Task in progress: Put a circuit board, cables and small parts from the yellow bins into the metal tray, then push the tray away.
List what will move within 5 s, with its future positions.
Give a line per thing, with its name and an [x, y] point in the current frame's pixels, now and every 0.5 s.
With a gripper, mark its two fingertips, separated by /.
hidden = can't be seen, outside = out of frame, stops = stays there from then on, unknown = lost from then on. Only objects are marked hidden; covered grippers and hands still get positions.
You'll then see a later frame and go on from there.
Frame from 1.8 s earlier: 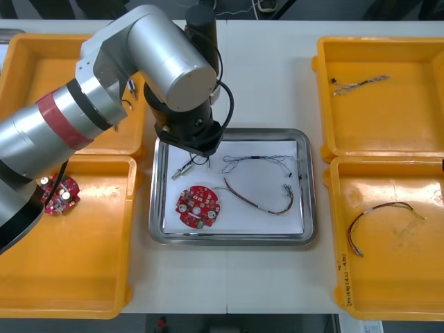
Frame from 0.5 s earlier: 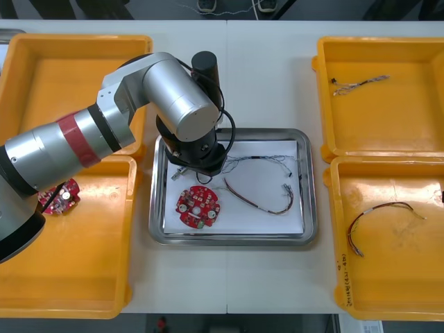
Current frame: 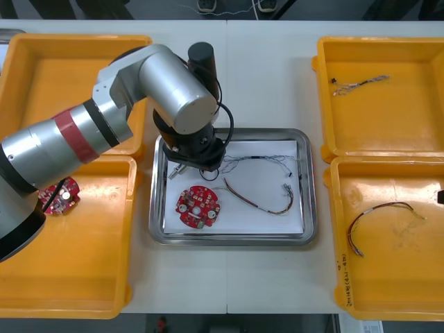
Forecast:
metal tray: [233, 187] [233, 187] [233, 187] [233, 187] [233, 187] [233, 187] [233, 187] [234, 183] [234, 179] [234, 175] [236, 163]
small solenoid with hooked black wire: [206, 164] [206, 164] [206, 164] [206, 164] [206, 164] [206, 164] [206, 164] [207, 161] [209, 157] [208, 154] [208, 144]
small silver solenoid: [182, 166] [182, 166] [182, 166] [182, 166] [182, 166] [182, 166] [182, 166] [183, 162] [185, 157] [184, 154] [184, 146]
red circuit board: [198, 207] [198, 207] [198, 207] [198, 207] [198, 207] [198, 207] [198, 207] [198, 203] [199, 198] [200, 195] [202, 185]
thin grey cable: [258, 163] [258, 163] [258, 163] [258, 163] [258, 163] [258, 163] [258, 163] [259, 161] [261, 158] [260, 153] [259, 141]
red and black cable: [259, 199] [259, 199] [259, 199] [259, 199] [259, 199] [259, 199] [259, 199] [259, 196] [260, 193] [260, 188] [261, 175]
left gripper: [187, 162]/[210, 167] [166, 141]/[194, 145] [126, 126]/[155, 128] [79, 130]/[109, 130] [40, 142]/[69, 142] [12, 161]/[42, 159] [1, 175]/[26, 172] stops
right gripper: [438, 202]/[438, 193] [436, 202]/[436, 192] [397, 203]/[395, 194] [335, 212]/[333, 202] [287, 228]/[285, 219] [252, 238]/[250, 229] [237, 252]/[236, 244] [234, 250]/[234, 242] [234, 244]/[233, 236] [236, 238]/[236, 230] [239, 225]/[239, 218]

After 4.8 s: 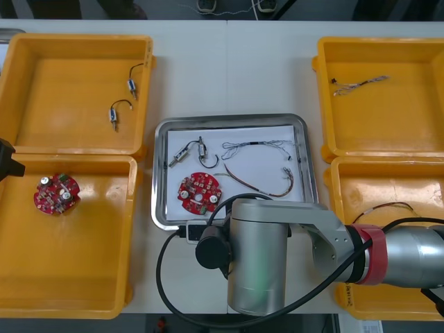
metal tray: [234, 171] [239, 152] [243, 132] [240, 121] [235, 111] [229, 101] [229, 90] [228, 77] [230, 64] stops
small solenoid with hooked black wire: [205, 152] [211, 133] [216, 113] [216, 104] [213, 95] [206, 86] [206, 76] [206, 63] [209, 51] stops
small silver solenoid: [182, 153] [188, 134] [194, 114] [194, 103] [190, 94] [184, 85] [185, 74] [185, 63] [188, 51] stops
red circuit board: [200, 194] [205, 172] [210, 151] [208, 138] [203, 128] [197, 119] [198, 108] [198, 94] [200, 80] stops
thin grey cable: [257, 148] [262, 130] [267, 111] [265, 104] [261, 96] [254, 87] [254, 77] [252, 64] [254, 54] stops
red and black cable: [259, 183] [263, 163] [266, 142] [264, 133] [259, 125] [253, 115] [253, 104] [252, 89] [253, 78] stops
right gripper: [239, 234]/[239, 227] [238, 212]/[238, 204] [237, 189]/[237, 181] [234, 175]/[234, 168] [231, 165]/[231, 158] [229, 154]/[230, 147] [233, 142]/[234, 134] [236, 126]/[237, 119] [237, 113]/[239, 106] stops

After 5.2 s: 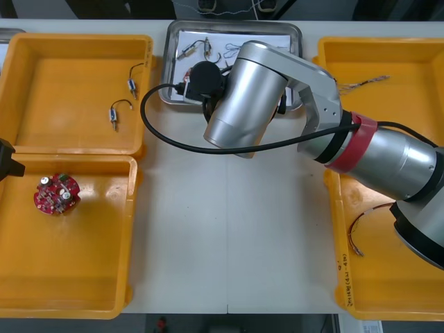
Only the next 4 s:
right gripper: [238, 116]/[240, 108] [262, 132]/[264, 124] [296, 146]/[299, 137] [371, 156]/[373, 146] [431, 187]/[430, 178] [440, 216]/[438, 206] outside outside outside

